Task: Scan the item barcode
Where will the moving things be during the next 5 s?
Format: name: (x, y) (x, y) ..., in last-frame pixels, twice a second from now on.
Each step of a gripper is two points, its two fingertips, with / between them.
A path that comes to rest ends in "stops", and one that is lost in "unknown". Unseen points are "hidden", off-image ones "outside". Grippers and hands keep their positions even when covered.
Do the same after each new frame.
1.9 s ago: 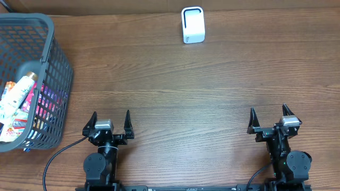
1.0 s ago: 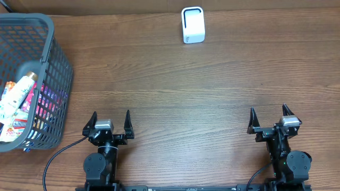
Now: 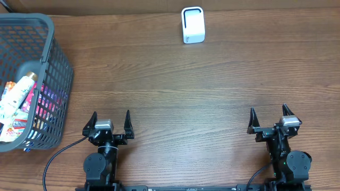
robot's left gripper: (97, 113)/(125, 111) (97, 113)/(125, 111) (97, 113)/(125, 111) (99, 110)/(127, 110) (99, 103)/(133, 113) (77, 82)/(116, 86) (69, 47)/(105, 48) outside/(23, 27) outside (1, 107)/(10, 78) (15, 121)/(25, 96)

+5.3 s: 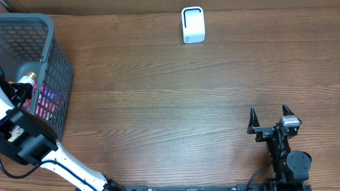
pink and purple Carefree pack: (41, 102) (41, 103) (42, 103) (42, 104) (42, 105) (43, 95) (43, 94) (43, 94) (43, 94) (36, 85) (28, 66)
yellow snack bag with blue edges: (20, 125) (20, 125) (20, 125) (20, 125) (20, 125) (27, 118) (27, 117) (27, 117) (27, 117) (24, 109) (19, 97)
robot's left gripper: (20, 125)/(31, 101) (26, 130)/(38, 108) (34, 122)/(37, 114) (34, 126)/(40, 115) (39, 124)/(39, 124) (27, 99)/(27, 99) (18, 103)/(28, 86) (34, 126)/(46, 103) (43, 121)/(47, 110) (43, 119)/(43, 119) (22, 88)/(22, 88)

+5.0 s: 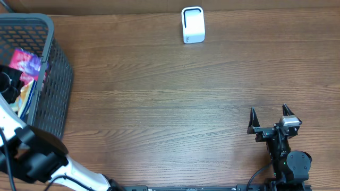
pink and purple Carefree pack: (28, 66) (24, 56) (20, 48) (9, 37) (37, 20) (105, 37) (180, 76) (198, 89) (202, 95) (204, 98) (204, 98)
yellow snack bag with blue edges: (19, 97) (19, 85) (16, 75) (6, 62) (26, 42) (85, 50) (155, 79) (170, 88) (171, 93) stops
robot's left gripper: (22, 88)/(22, 88) (16, 73)/(17, 73) (6, 72)/(6, 72) outside (12, 35)/(12, 35) (117, 44)/(117, 44) (173, 81)/(174, 81) (171, 80)/(184, 79) (137, 49)/(155, 46) outside outside/(1, 52)

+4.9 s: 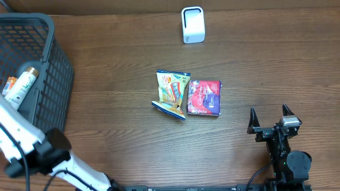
white tube with gold cap: (18, 93) (18, 93) (18, 93) (18, 93) (18, 93) (22, 94) (27, 94) (27, 94) (27, 95) (27, 95) (22, 79)
robot's left gripper: outside outside/(17, 71) (12, 86)/(35, 74) (11, 85)/(36, 76) (17, 86)/(41, 79) (28, 92)/(43, 88) (32, 88)/(43, 85) (19, 79)/(34, 75) (20, 96)/(37, 91) (29, 100)/(34, 98) (27, 79)/(27, 78)

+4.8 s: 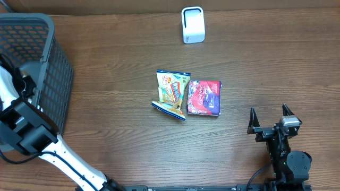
white tube with gold cap: (28, 95) (13, 54) (46, 34) (87, 23) (146, 49) (147, 82) (149, 96) stops
robot's left gripper: (32, 99)/(33, 99) (14, 56)/(15, 55) (4, 23)/(5, 23) (101, 19)/(102, 19) (148, 56)/(149, 56) (148, 88)/(149, 88) (144, 93)/(149, 92) (83, 26)/(114, 19) outside outside outside/(18, 70)

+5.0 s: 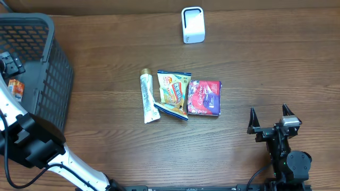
small orange packet: (15, 90) (15, 90) (15, 90) hidden hidden hidden hidden hidden (73, 23) (161, 51) (196, 72)
robot's left gripper: outside/(18, 70) (6, 84)/(31, 80) (6, 84)/(32, 83) (8, 90)/(33, 88) (9, 90)/(33, 88) (10, 92)/(34, 90) (25, 93)/(25, 93) (19, 69)/(19, 69) (19, 30)/(20, 29) (162, 58)/(163, 58) (199, 71)/(199, 71)

